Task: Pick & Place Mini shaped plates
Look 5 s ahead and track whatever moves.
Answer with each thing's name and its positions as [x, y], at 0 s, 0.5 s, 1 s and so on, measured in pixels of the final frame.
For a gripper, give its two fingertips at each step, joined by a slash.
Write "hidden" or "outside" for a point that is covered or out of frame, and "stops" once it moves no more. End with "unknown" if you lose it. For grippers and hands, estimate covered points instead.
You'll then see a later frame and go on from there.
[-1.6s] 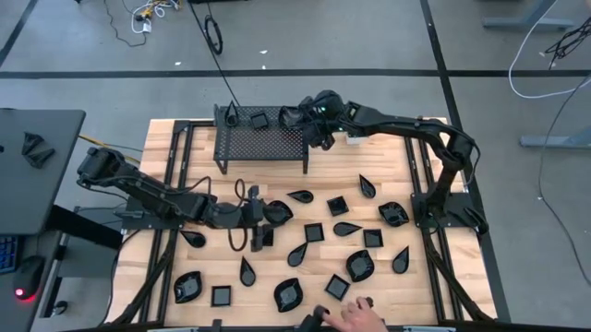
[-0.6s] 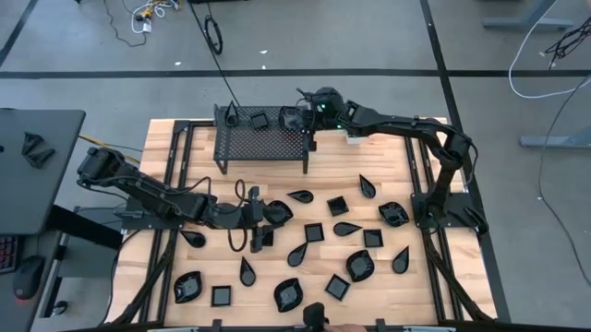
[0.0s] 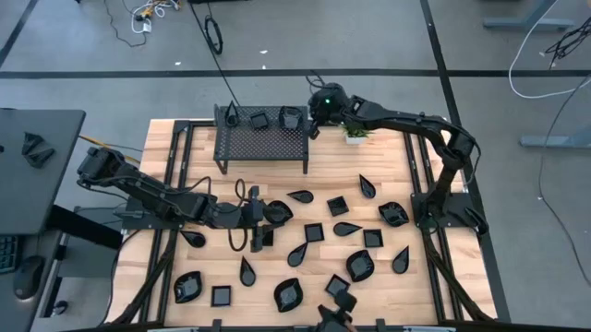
robot's left gripper: [284, 213]/[285, 225] [284, 213]/[285, 225] [284, 213]/[285, 225] [284, 213]/[285, 225] [284, 213]/[285, 225] [284, 213]/[285, 225] [284, 213]/[285, 225] [275, 211]/[276, 222] [264, 216]/[265, 227] [267, 205]/[269, 216] [267, 202]/[270, 213]
robot's right gripper: [309, 113]/[309, 113] [300, 125]/[300, 125] [298, 129]/[298, 129] [298, 131]/[298, 130] [299, 113]/[300, 113] [303, 120]/[303, 120] [299, 128]/[300, 128] [307, 156]/[307, 155] [336, 210]/[336, 208] [342, 217]/[341, 210] [341, 213]/[341, 212]

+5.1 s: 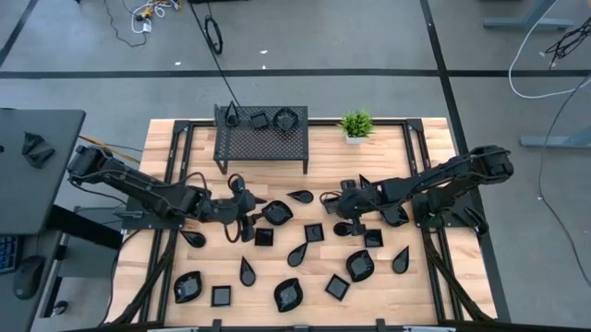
black square plate: [333, 205] [316, 210] [303, 215] [303, 216] [301, 221] [300, 222] [282, 187] hidden hidden hidden hidden
robot's left gripper: [268, 202]/[270, 213] [287, 216]/[284, 227] [299, 216]/[296, 227] [299, 219]/[298, 224] [297, 226]/[297, 227] [296, 229]/[296, 229] [283, 207]/[283, 207] [253, 124]/[253, 124] [258, 117]/[258, 117] [264, 116]/[264, 116] [266, 120]/[266, 121]
robot's right gripper: [337, 212]/[337, 212] [313, 219]/[313, 219] [311, 218]/[311, 218] [311, 218]/[311, 218] [310, 218]/[309, 218] [312, 215]/[308, 206] [317, 196]/[317, 186] [319, 198]/[319, 192] stops

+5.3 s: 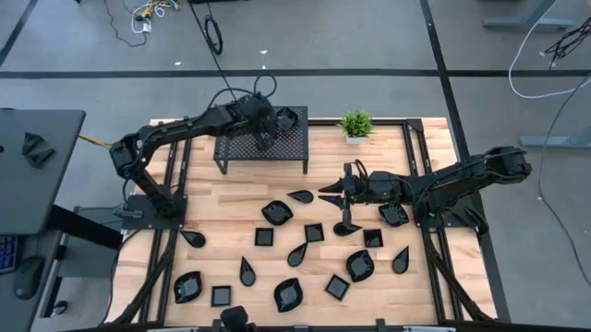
robot's left gripper: [264, 122]/[264, 122] [263, 122]/[264, 124] [252, 112]/[257, 121] [265, 122]/[265, 123] [258, 124]/[258, 124] [263, 132]/[264, 132] [255, 125]/[255, 126] [255, 133]/[256, 134] [258, 155]/[258, 155] [275, 200]/[275, 201] [275, 195]/[275, 195]
robot's right gripper: [318, 196]/[318, 191] [318, 196]/[318, 191] [318, 196]/[318, 190] [318, 195]/[318, 190] [318, 195]/[318, 190] [318, 195]/[318, 190] [318, 195]/[318, 190] [318, 195]/[318, 190] [318, 195]/[318, 190] [318, 201]/[319, 195] [365, 214]/[368, 207]

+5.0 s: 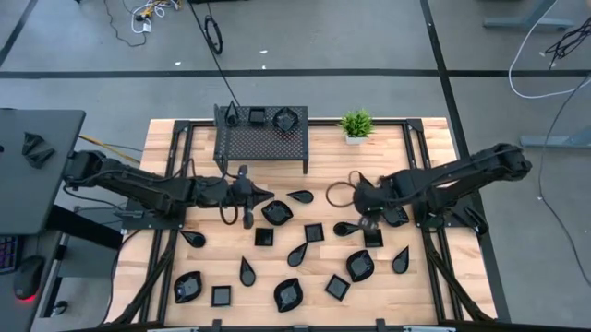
black teardrop plate: [367, 187] [367, 187] [367, 187] [367, 187] [367, 187] [367, 187] [366, 187] [358, 187] [344, 188] [318, 182] [295, 164]
robot's left gripper: [275, 195]/[275, 195] [275, 195]/[275, 196] [275, 195]/[275, 196] [274, 193]/[275, 194] [274, 193]/[275, 194] [275, 193]/[275, 194] [275, 193]/[275, 194] [275, 194]/[275, 194] [275, 193]/[275, 194] [274, 176]/[276, 182] [278, 170]/[283, 178]
robot's right gripper: [365, 214]/[368, 207] [370, 215]/[376, 204] [357, 204]/[361, 193] [360, 205]/[363, 196] [361, 202]/[364, 195] [363, 201]/[367, 194] [365, 197]/[366, 195] [354, 198]/[354, 198] [345, 197]/[345, 197] [318, 191]/[318, 191] [295, 175]/[295, 175]

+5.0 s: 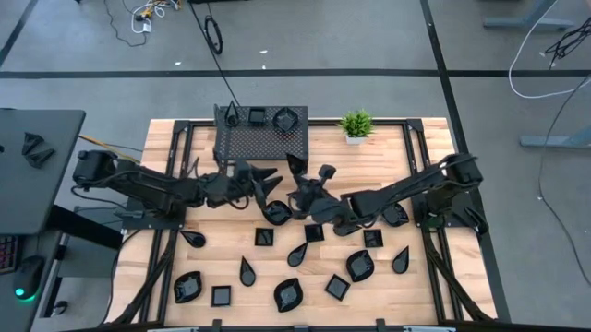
black teardrop plate: [295, 164] [293, 162] [290, 161] [280, 154] [260, 140] [241, 126] [230, 114] stops
robot's left gripper: [278, 170]/[283, 178] [281, 164]/[285, 171] [283, 158]/[289, 166] [285, 160]/[287, 163] [285, 160]/[285, 161] [250, 127]/[250, 127] [229, 115]/[229, 116] [227, 110]/[227, 111] stops
robot's right gripper: [295, 175]/[295, 175] [289, 171]/[289, 171] [288, 170]/[288, 170] [288, 171]/[288, 170] [284, 178]/[284, 175] [285, 195]/[287, 189] [284, 195]/[286, 190] stops

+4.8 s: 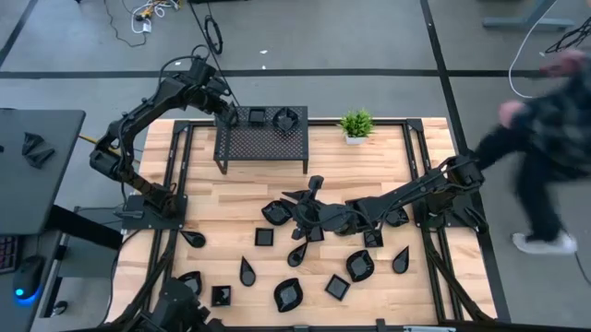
robot's left gripper: [226, 109]/[229, 111] [226, 108]/[228, 110] [247, 136]/[247, 136] [261, 196]/[261, 196] [259, 246]/[258, 249] [268, 246]/[268, 255] [263, 244]/[263, 249] stops
robot's right gripper: [281, 198]/[283, 193] [281, 198]/[283, 193] [284, 198]/[286, 193] [294, 223]/[294, 218] [280, 221]/[280, 212] [280, 220]/[281, 213] [282, 230]/[283, 223] stops

